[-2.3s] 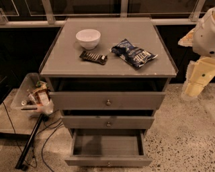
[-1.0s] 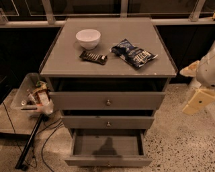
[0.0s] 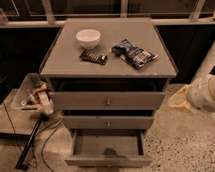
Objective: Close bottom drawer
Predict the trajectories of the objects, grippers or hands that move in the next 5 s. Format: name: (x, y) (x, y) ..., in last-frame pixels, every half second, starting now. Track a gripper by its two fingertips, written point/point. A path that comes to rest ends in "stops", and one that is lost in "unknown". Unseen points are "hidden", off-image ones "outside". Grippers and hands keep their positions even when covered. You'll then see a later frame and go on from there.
robot gripper with yellow fingers: (168, 102)/(169, 106) (162, 106)/(163, 111) (152, 118)/(153, 122) (144, 129)/(144, 132) (140, 134)/(140, 138) (139, 137)/(139, 141) (137, 144)/(136, 147) (136, 146)/(135, 149) (134, 148)/(134, 152) (135, 149)/(135, 153) (136, 149)/(136, 153)

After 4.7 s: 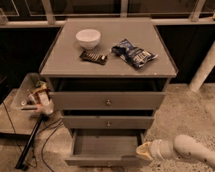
robot gripper with yellow fingers: (136, 149)/(137, 153) (135, 150)/(136, 154) (134, 155)/(134, 158) (132, 158)/(132, 161) (130, 161)/(130, 164) (127, 164)/(127, 167) (126, 165)/(126, 168) (125, 163)/(125, 167) (125, 163)/(124, 169) (126, 162)/(123, 171) (127, 158)/(124, 171)

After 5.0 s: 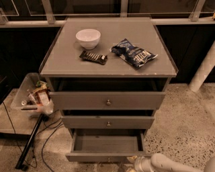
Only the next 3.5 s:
gray wooden drawer: (108, 145) (108, 143) (108, 142) (108, 142) (108, 141) (108, 140) (108, 137) (108, 134)
robot gripper with yellow fingers: (127, 158)/(124, 171) (123, 155)/(120, 166) (122, 156)/(122, 158) (122, 155)/(122, 158) (121, 155)/(121, 157) (121, 152)/(120, 159) (121, 146)/(117, 166) (121, 140)/(115, 161)

